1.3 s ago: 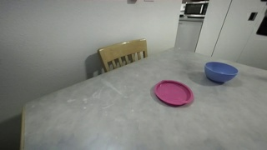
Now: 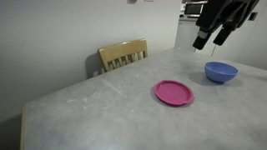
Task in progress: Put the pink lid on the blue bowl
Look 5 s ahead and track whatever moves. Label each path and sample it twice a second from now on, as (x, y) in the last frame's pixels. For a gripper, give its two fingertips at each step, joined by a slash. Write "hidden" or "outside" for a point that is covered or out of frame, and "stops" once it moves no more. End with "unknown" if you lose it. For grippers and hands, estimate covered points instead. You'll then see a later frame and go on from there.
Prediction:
pink lid: (174, 93) (174, 93) (174, 93) (174, 93) (174, 93) (174, 93) (174, 93) (174, 93) (174, 93) (175, 90) (178, 80)
gripper: (215, 42)/(198, 46) (207, 59)/(193, 64) (202, 61)/(188, 66) (192, 71)/(179, 78) (176, 81)/(164, 89) (170, 90)/(156, 97) (170, 95)/(156, 102) (166, 95)/(155, 100) (161, 97)/(158, 99) (161, 97)/(159, 98) (164, 85)/(162, 87)

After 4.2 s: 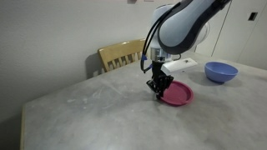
pink lid: (174, 93) (176, 88) (180, 72) (200, 65) (216, 61) (228, 58) (227, 56) (225, 60) (222, 65) (226, 66) (227, 66)
gripper: (161, 97)/(159, 98) (163, 95)/(161, 96) (165, 78)/(163, 80) (181, 69)/(179, 70) (205, 61)/(203, 62) (217, 55)/(216, 56) (220, 54)/(219, 55) (219, 57)/(218, 58) (214, 65)/(213, 66) (217, 66)/(215, 67) (218, 65)/(213, 67)

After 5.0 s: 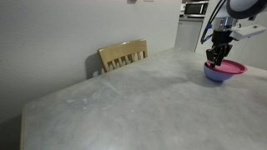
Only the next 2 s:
gripper: (218, 65)/(213, 67) (216, 56)/(204, 60) (219, 42)/(205, 45) (219, 39)/(204, 41) (217, 47)/(201, 47)

